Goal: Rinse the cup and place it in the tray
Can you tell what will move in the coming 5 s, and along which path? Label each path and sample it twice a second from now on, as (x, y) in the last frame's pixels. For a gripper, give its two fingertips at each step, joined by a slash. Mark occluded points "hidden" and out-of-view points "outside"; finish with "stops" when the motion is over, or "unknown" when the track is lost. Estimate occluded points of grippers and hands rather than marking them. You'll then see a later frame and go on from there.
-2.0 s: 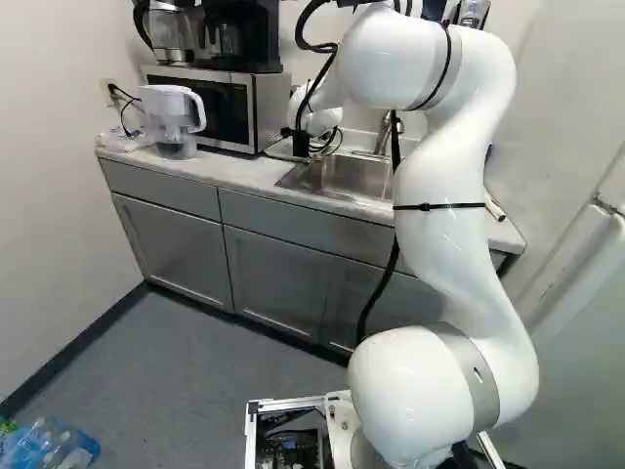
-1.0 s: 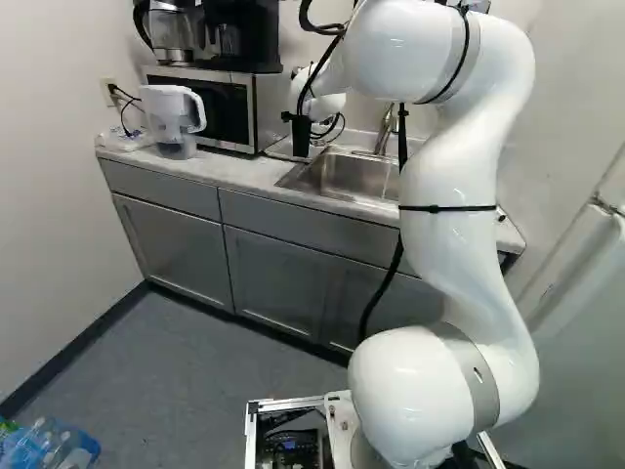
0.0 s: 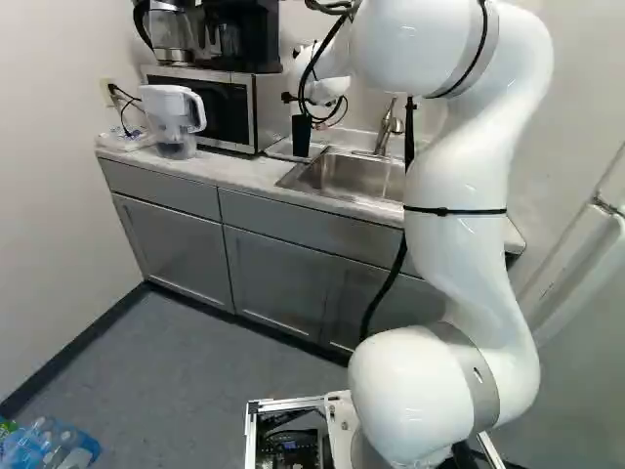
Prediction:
black two-finger gripper: (294, 92)/(326, 97) (305, 83)/(339, 88) (319, 77)/(355, 82) (333, 72)/(370, 77) (347, 68)/(384, 74) (358, 73)/(395, 80) (363, 80)/(399, 87) (365, 83)/(399, 90) stops

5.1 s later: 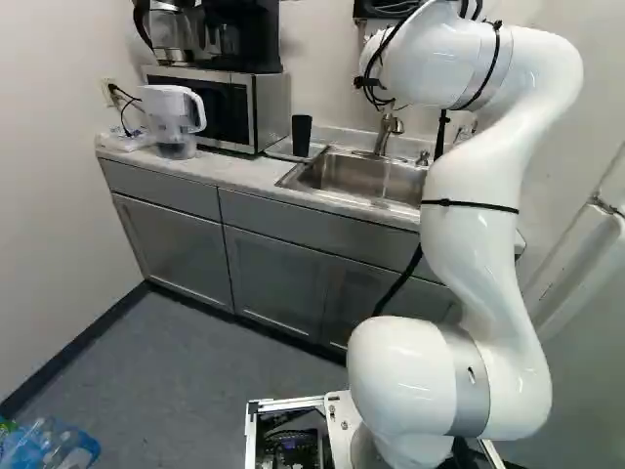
black two-finger gripper: (364, 85)/(399, 92) (363, 86)/(398, 93) (362, 91)/(398, 98) (361, 97)/(398, 103) (359, 100)/(398, 106) (359, 96)/(398, 102) (355, 90)/(396, 97) (348, 91)/(391, 98) (344, 97)/(389, 104) (343, 109)/(390, 116) (345, 120)/(392, 128)

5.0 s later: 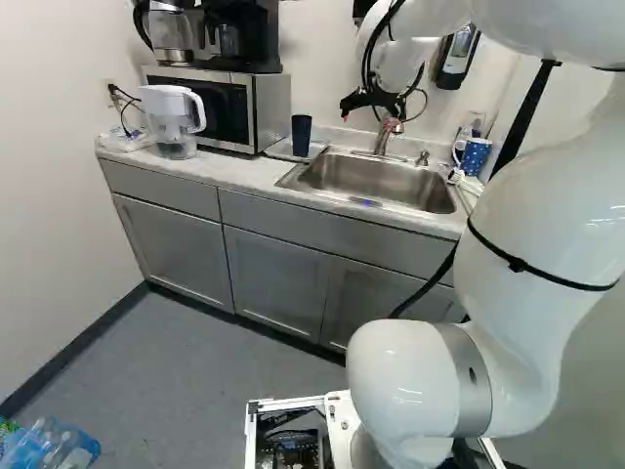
black two-finger gripper: (345, 120)/(392, 128) (352, 127)/(395, 135) (361, 129)/(405, 137) (361, 129)/(405, 137) (359, 118)/(403, 126) (357, 102)/(403, 109) (361, 83)/(407, 92) (369, 82)/(413, 92) (366, 86)/(409, 95) (363, 90)/(405, 97) (360, 93)/(400, 99)

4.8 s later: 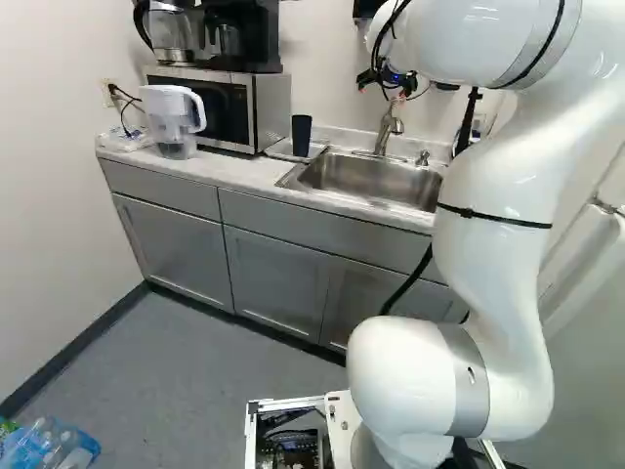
black two-finger gripper: (361, 93)/(402, 99) (358, 92)/(397, 99) (354, 93)/(393, 99) (353, 96)/(393, 103) (353, 99)/(392, 105) (352, 100)/(391, 106) (349, 98)/(390, 104) (347, 96)/(389, 102) (346, 99)/(390, 105) (347, 106)/(392, 112) (349, 115)/(395, 122)

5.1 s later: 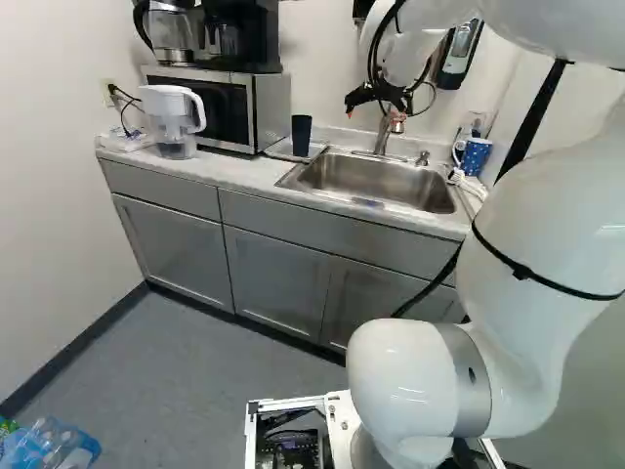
black two-finger gripper: (350, 117)/(396, 124) (357, 128)/(403, 135) (369, 135)/(416, 144) stops

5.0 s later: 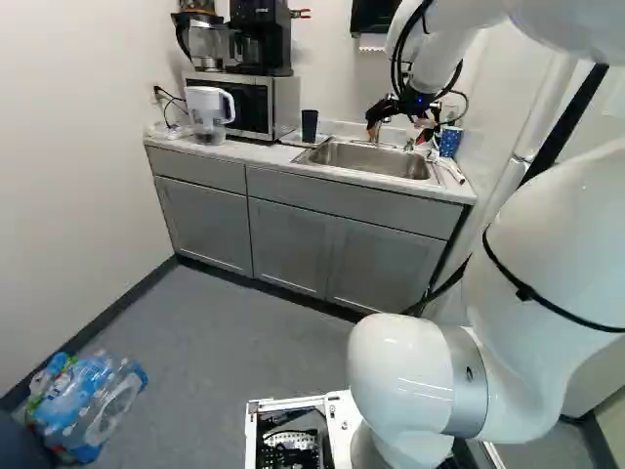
black two-finger gripper: (370, 135)/(417, 144) (370, 135)/(417, 144) (370, 135)/(417, 144) (369, 137)/(416, 146) (363, 143)/(411, 153) (355, 152)/(405, 162) (350, 159)/(399, 169) (346, 166)/(395, 175) (343, 173)/(395, 182) (342, 179)/(395, 187) (341, 184)/(395, 193)

